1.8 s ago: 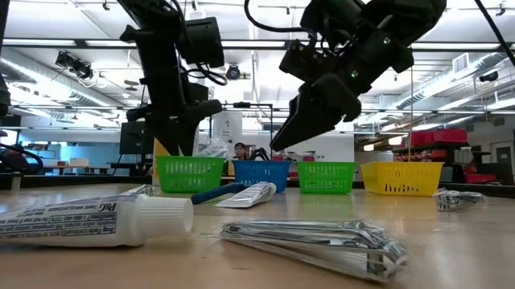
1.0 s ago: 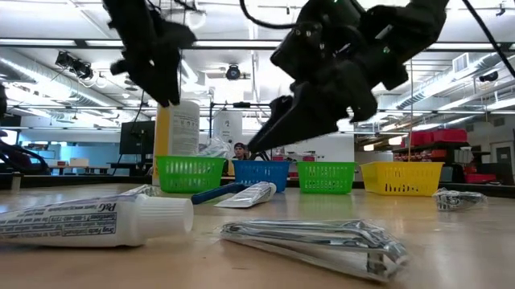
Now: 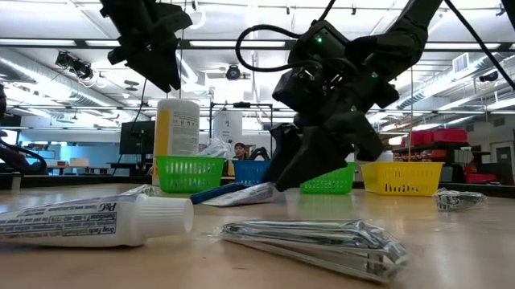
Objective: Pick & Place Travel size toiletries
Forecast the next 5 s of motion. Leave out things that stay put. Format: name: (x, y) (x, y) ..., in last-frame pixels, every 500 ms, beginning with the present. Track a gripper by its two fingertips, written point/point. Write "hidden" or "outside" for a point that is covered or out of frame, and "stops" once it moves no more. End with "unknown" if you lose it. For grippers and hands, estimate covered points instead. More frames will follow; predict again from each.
white toothpaste tube: (243, 195) (244, 194) (243, 194) (248, 182) (261, 154) (266, 147) hidden hidden hidden hidden hidden
robot's left gripper: (170, 91)/(179, 88) (170, 91)/(179, 88) (170, 91)/(179, 88) (169, 91)/(179, 88) (169, 91)/(179, 89) (169, 91)/(179, 88) (170, 91)/(179, 88) (169, 91)/(179, 88) (196, 60)/(198, 47) (179, 34)/outside (186, 114)/(173, 95)
robot's right gripper: (277, 187)/(262, 183) (285, 205)/(269, 199) (275, 208)/(267, 205) (273, 204)/(266, 202) (275, 148)/(274, 144) (280, 150)/(281, 147) (274, 149)/(277, 144) (273, 146)/(276, 142) (267, 129)/(268, 128) (272, 121)/(271, 123) (301, 119)/(296, 124)

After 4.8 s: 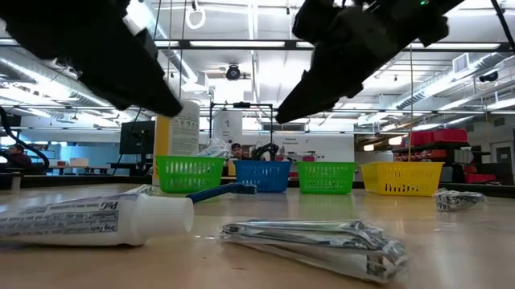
plastic-wrapped nail clipper: (459, 200) (459, 200) (463, 199) (466, 198) (467, 195) (458, 187) (317, 127) (318, 146) hidden hidden hidden
robot's left gripper: (172, 109)/(154, 84) (192, 139)/(195, 125) (174, 167)/(182, 163) (170, 171)/(176, 166) (170, 171)/(176, 166) (169, 172)/(175, 167) (186, 160)/(191, 150) (194, 155)/(198, 147) (210, 155)/(218, 146) (216, 153)/(226, 144) (215, 162)/(230, 161)
robot's right gripper: (279, 113)/(278, 120) (365, 152)/(350, 152) (477, 199)/(447, 186) (466, 198)/(437, 186) (472, 222)/(445, 210) (431, 201)/(423, 197) (303, 124)/(303, 121) (305, 142)/(307, 141) (310, 165)/(313, 162) (303, 152)/(308, 148) (295, 118)/(297, 116)

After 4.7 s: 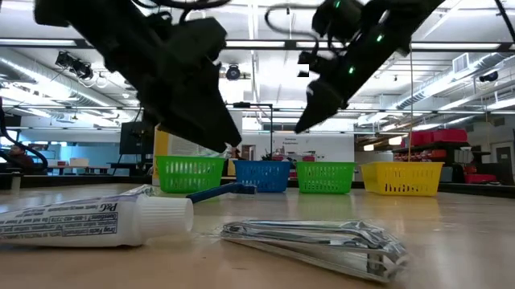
blue disposable razor: (221, 192) (221, 192) (221, 192) (221, 192) (221, 192) (220, 192) (216, 192) (222, 191) (282, 97) (304, 26) hidden
robot's left gripper: (225, 149)/(239, 143) (213, 168)/(228, 167) (215, 170)/(231, 168) (209, 187)/(224, 182) (210, 189)/(224, 184) (214, 186)/(228, 180) (218, 207)/(232, 206) (227, 199)/(230, 199) (295, 109)/(297, 105) (321, 16)/(322, 11) outside
robot's right gripper: (296, 132)/(300, 130) (297, 114)/(297, 113) (297, 114)/(297, 113) (297, 114)/(297, 113) (297, 114)/(297, 113) (297, 114)/(297, 113) (296, 113)/(296, 113) (297, 112)/(297, 114) outside/(350, 2) (340, 12)/(335, 19) outside

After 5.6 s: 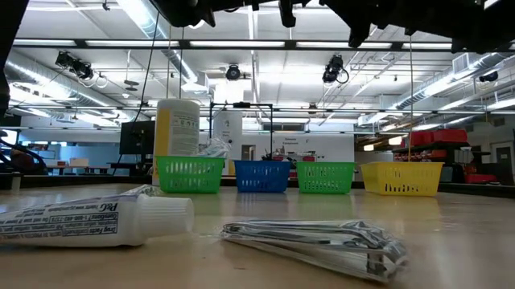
blue disposable razor: hidden hidden hidden hidden hidden hidden hidden (359, 105) (376, 145) hidden hidden
robot's left gripper: outside outside outside outside outside (336, 5)/outside (311, 40)/(330, 35) (305, 51)/(324, 48) stops
robot's right gripper: outside outside outside outside outside (318, 10)/(317, 15) (320, 54)/(322, 56) (359, 131)/(362, 131) (391, 173)/(395, 174) (401, 178)/(406, 178) (389, 164)/(396, 164)

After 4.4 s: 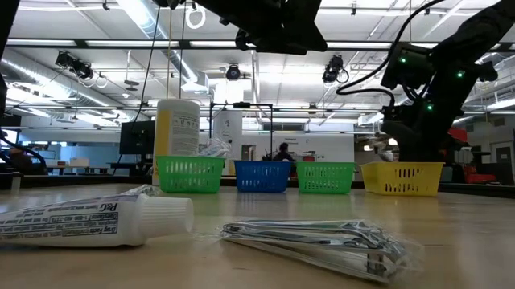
white toothpaste tube: (93, 221) (93, 221) (93, 221) (93, 221) (93, 221) (93, 221) (93, 221) (93, 220) (94, 219) (101, 217) (197, 179)
robot's left gripper: (306, 51)/(325, 47) (306, 50)/(326, 46) (281, 95)/(300, 87) (163, 163)/(187, 163) (150, 165)/(178, 164) (183, 161)/(204, 153) (138, 146)/(106, 113) (141, 188)/(91, 188) (128, 235)/(69, 254) (135, 233)/(114, 242) (212, 190)/(210, 193)
robot's right gripper: (401, 178)/(406, 178) (395, 170)/(401, 170) (340, 119)/(344, 122) (316, 83)/(318, 88) (319, 92)/(322, 97) (318, 90)/(322, 98) (319, 92)/(323, 99) (320, 94)/(324, 102) stops

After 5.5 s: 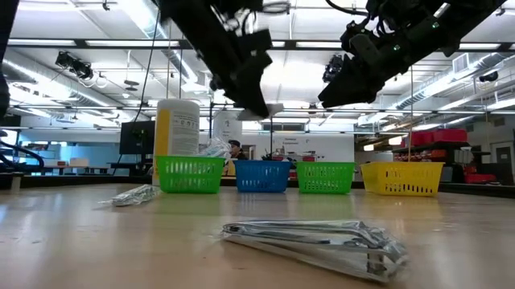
plastic-wrapped nail clipper: (320, 246) (320, 246) (320, 246) (320, 246) (320, 246) (320, 246) (320, 246) (319, 245) (317, 243) (311, 234) (305, 225)
robot's left gripper: (263, 114)/(267, 114) (263, 141)/(267, 141) (266, 141)/(273, 141) (276, 138)/(283, 135) (259, 105)/(262, 100) (200, 113)/(204, 110) (165, 119)/(169, 121) (170, 114)/(175, 118) (176, 113)/(180, 116) stops
robot's right gripper: (319, 99)/(323, 105) (318, 98)/(322, 105) (317, 98)/(321, 105) (319, 99)/(321, 106) (324, 79)/(320, 93) (334, 9)/(320, 35) outside/(277, 15) (262, 126)/(265, 149) (287, 226)/(290, 222) (292, 240)/(292, 236) (301, 252)/(301, 248)

